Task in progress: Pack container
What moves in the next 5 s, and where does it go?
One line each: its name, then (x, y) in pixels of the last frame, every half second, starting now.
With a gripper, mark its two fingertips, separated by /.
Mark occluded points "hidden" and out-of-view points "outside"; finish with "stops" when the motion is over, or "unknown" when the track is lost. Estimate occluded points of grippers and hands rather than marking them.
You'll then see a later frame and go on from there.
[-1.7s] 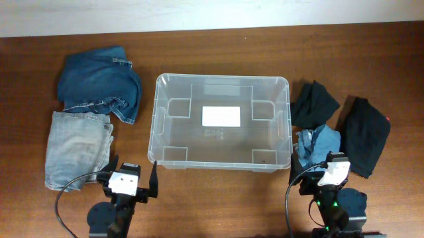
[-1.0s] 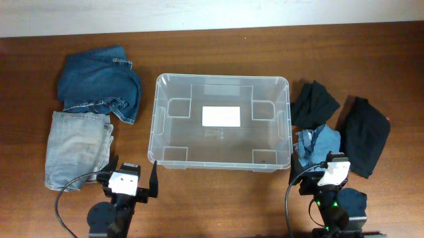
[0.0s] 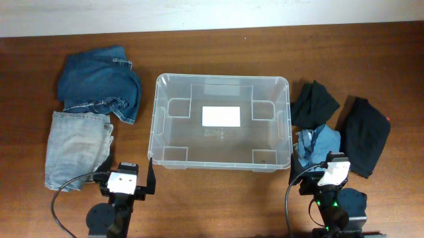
folded light blue jeans: (78, 150) (78, 150) (78, 150) (78, 150) (78, 150) (83, 149) (80, 128) (70, 93) (145, 90) (203, 108) (221, 117)
left gripper: (111, 154)/(151, 158) (80, 132)/(111, 142) (49, 109)/(72, 127) (31, 115)/(50, 130) (39, 128)/(58, 138) (61, 140)/(70, 143) (65, 124)/(68, 122) (57, 87)/(61, 85) (134, 83)/(138, 82) (199, 97)/(202, 99) (214, 106)/(217, 109)

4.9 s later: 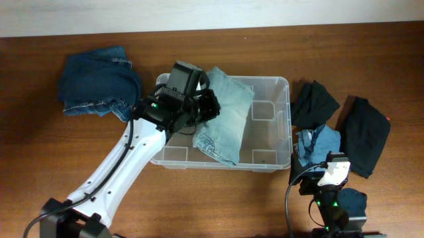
folded light blue jeans: (223, 116) (214, 118) (205, 120) (196, 122) (195, 122) (190, 126) stops
left gripper: (217, 106)/(220, 109) (203, 104)/(206, 111) (189, 102)/(193, 112) (175, 100)/(179, 114) (191, 129)/(192, 137) (185, 126)/(187, 134) (197, 100)/(195, 110) (195, 113)/(194, 122) (192, 126)/(193, 134) (193, 149)/(191, 157) (197, 122)/(193, 131)

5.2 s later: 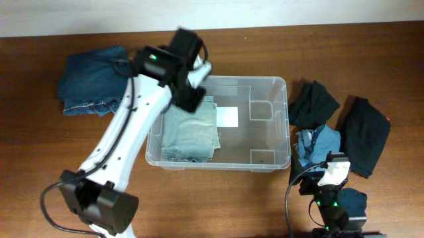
folded dark blue jeans: (100, 83) (100, 83) (100, 83) (100, 83) (100, 83) (99, 84) (90, 90) (129, 83) (206, 92) (247, 99) (236, 106)
left gripper: (197, 102)/(193, 112) (189, 109)/(186, 118) (172, 112)/(170, 120) (115, 100)/(122, 108) (58, 87)/(73, 96) (66, 88)/(73, 83) (63, 80)/(68, 76) (99, 70)/(102, 66) (190, 77)/(194, 73) (255, 88)/(258, 84) (244, 106)/(246, 112)

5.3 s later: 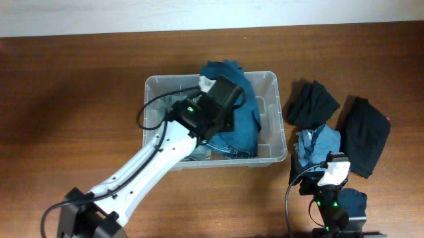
clear plastic bin: (213, 120) (213, 120) (206, 120) (193, 120) stops
folded light blue jeans: (185, 128) (185, 128) (178, 129) (166, 132) stops
folded dark blue jeans: (227, 111) (221, 111) (211, 112) (191, 115) stops
black garment with red tag: (364, 137) (364, 137) (364, 137) (364, 137) (364, 137) (364, 137) (364, 137) (355, 131) (327, 112) (299, 93) (242, 97)
left gripper: (231, 117)/(232, 130) (200, 96)/(200, 113) (212, 112)/(209, 120) (167, 100)/(167, 114) (106, 61)/(113, 93) (97, 61)/(105, 95) stops
right gripper: (293, 154)/(331, 152) (293, 154)/(331, 152) (293, 154)/(331, 152) (293, 153)/(331, 150) (293, 150)/(331, 146) (299, 139)/(320, 128) (343, 125)/(341, 106) (377, 129)/(375, 119) (346, 111)/(344, 103) (315, 93)/(313, 86) (252, 95)/(250, 90)

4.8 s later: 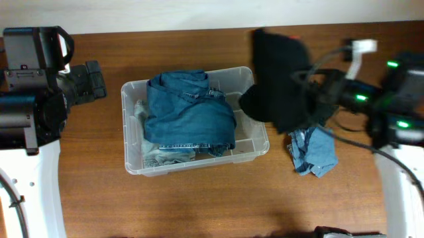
black garment with red tag: (280, 81) (167, 129) (193, 113) (199, 116) stops
small black garment: (313, 106) (313, 106) (313, 106) (313, 106) (313, 106) (300, 105) (261, 93) (197, 101) (162, 129) (162, 138) (161, 139)
right gripper: (294, 81)/(293, 75) (168, 124)/(166, 120) (207, 102)/(205, 98) (220, 110)/(217, 94) (358, 109)/(340, 87) (323, 106)/(318, 98) (276, 98)/(274, 94) (209, 107)/(207, 103) (173, 130)/(170, 122) (231, 121)/(225, 110) (311, 116)/(305, 106)

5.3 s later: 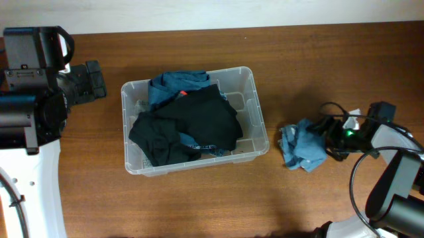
small blue cloth: (302, 145) (249, 131) (195, 111) (186, 127) (191, 130) stops
left gripper: (97, 61)/(105, 95) (97, 61)/(105, 95) (97, 61)/(105, 95) (97, 61)/(105, 95) (97, 61)/(105, 95) (97, 61)/(105, 95) (97, 61)/(105, 95) (97, 61)/(105, 95) (85, 62)/(103, 89) (47, 81)/(101, 80) (74, 142)/(127, 140)
right gripper: (314, 137)/(309, 128) (262, 127)/(260, 124) (206, 106)/(203, 102) (194, 124)/(191, 118) (214, 123)/(209, 110) (259, 137)/(276, 127) (299, 154)/(337, 148) (294, 158)/(329, 153) (290, 162)/(323, 157) stops

